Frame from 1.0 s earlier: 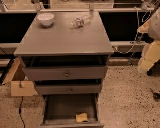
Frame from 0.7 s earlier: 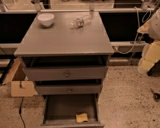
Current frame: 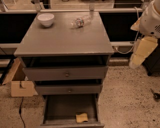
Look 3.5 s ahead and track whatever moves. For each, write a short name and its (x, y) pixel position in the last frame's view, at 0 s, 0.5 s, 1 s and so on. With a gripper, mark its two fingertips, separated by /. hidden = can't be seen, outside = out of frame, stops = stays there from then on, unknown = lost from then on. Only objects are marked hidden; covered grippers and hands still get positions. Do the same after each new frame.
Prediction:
robot gripper: (133, 66)/(132, 59) (131, 66)/(131, 59) (128, 63)/(127, 56) (121, 57)/(121, 51) (116, 56)/(116, 49) (107, 50)/(107, 44) (99, 45)/(99, 39) (95, 43)/(96, 37)

